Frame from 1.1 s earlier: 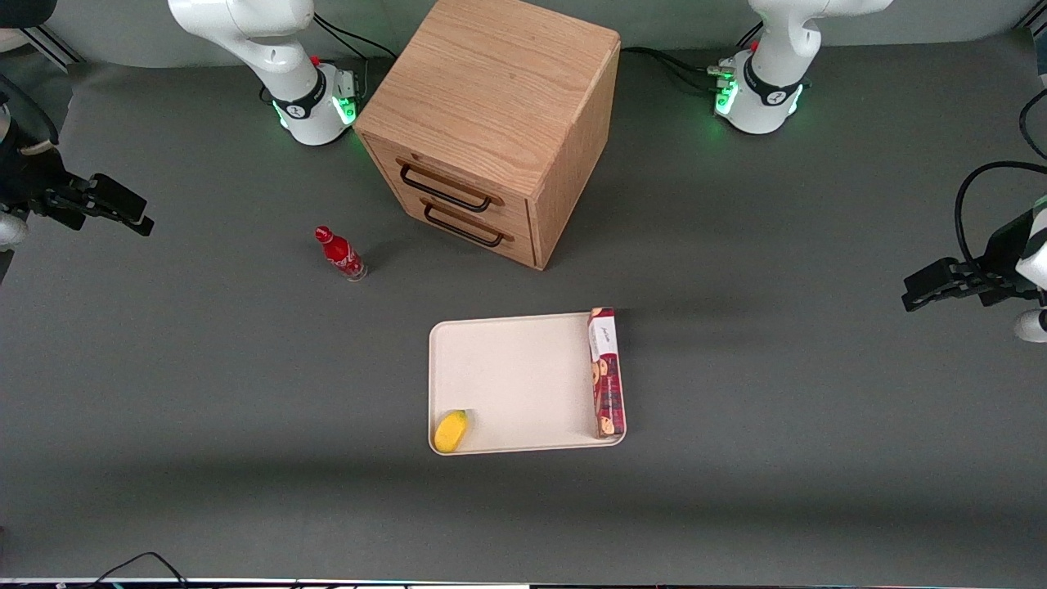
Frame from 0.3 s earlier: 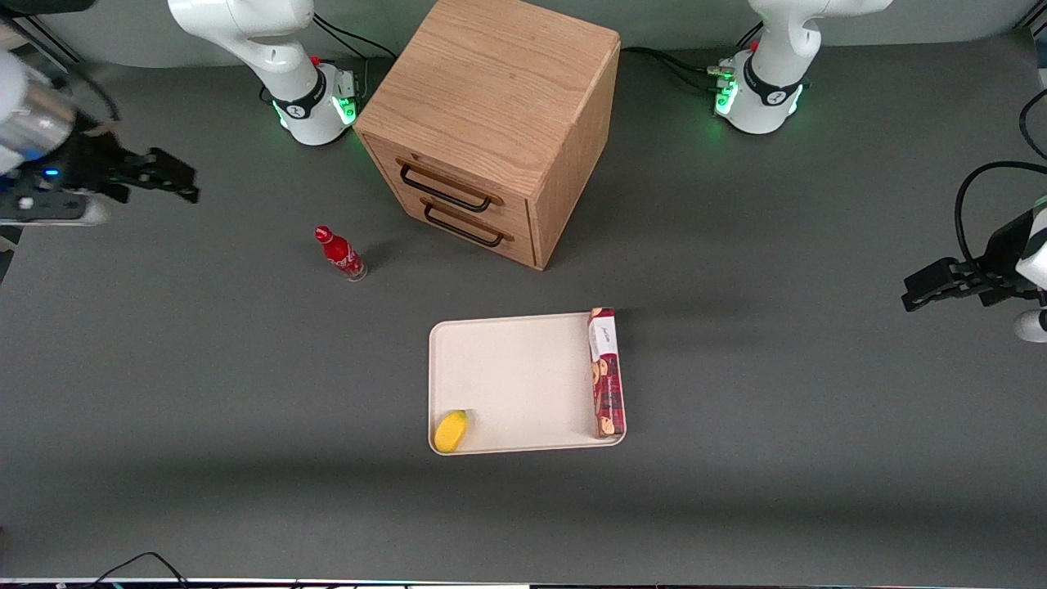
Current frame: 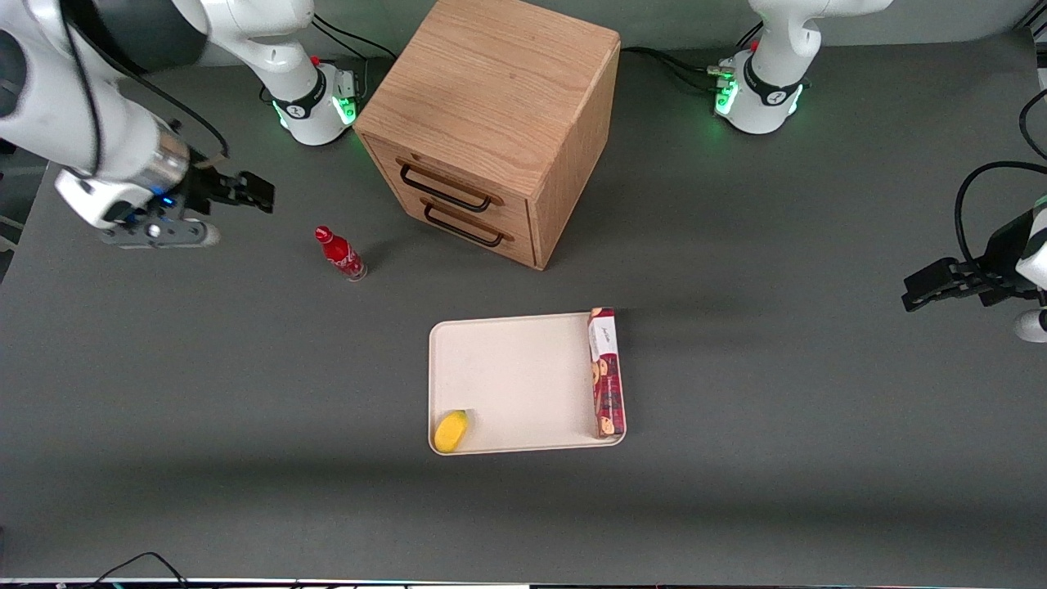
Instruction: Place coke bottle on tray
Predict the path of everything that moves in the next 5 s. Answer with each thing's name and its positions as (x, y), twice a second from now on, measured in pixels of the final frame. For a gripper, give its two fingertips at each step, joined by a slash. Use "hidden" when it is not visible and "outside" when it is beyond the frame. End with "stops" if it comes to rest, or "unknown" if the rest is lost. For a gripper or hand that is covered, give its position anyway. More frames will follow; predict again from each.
red coke bottle: (342, 254) (342, 254) (342, 254) (342, 254) (336, 256) (345, 268) (354, 280) (404, 320) (442, 361) (450, 358) (450, 358)
gripper: (215, 210)/(272, 209) (290, 231)/(337, 235) (305, 236)/(343, 239) (318, 239)/(333, 240) (290, 236)/(306, 236) (192, 225)/(213, 222) (274, 260)/(294, 260) (391, 312)/(409, 315) (419, 349)/(435, 353) (419, 346)/(450, 355) (311, 261)/(374, 270)

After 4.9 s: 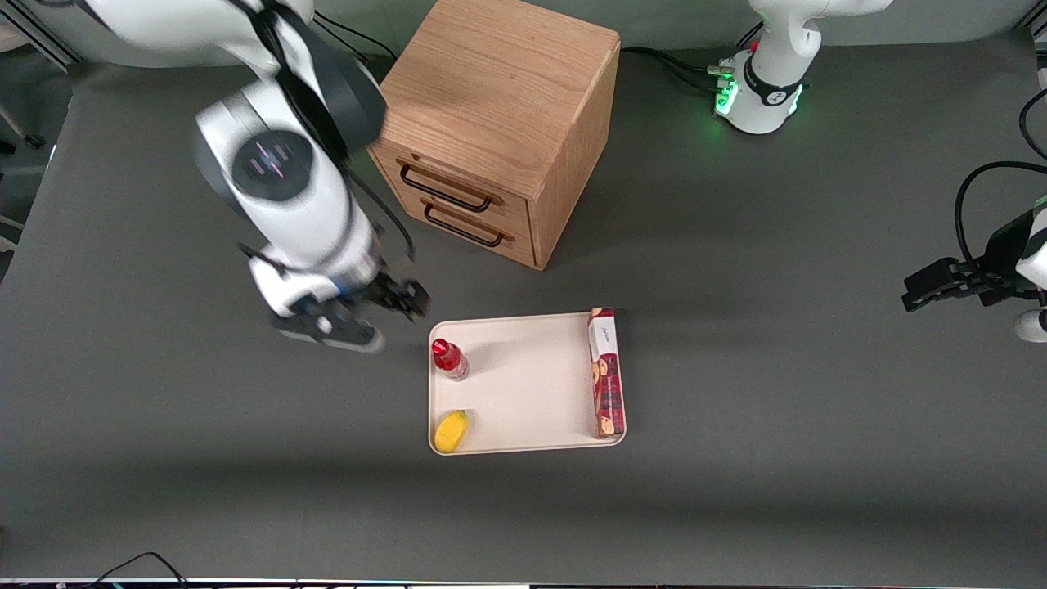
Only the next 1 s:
gripper: (349, 298)/(407, 309) (167, 184)/(237, 190) (136, 215)/(196, 221)

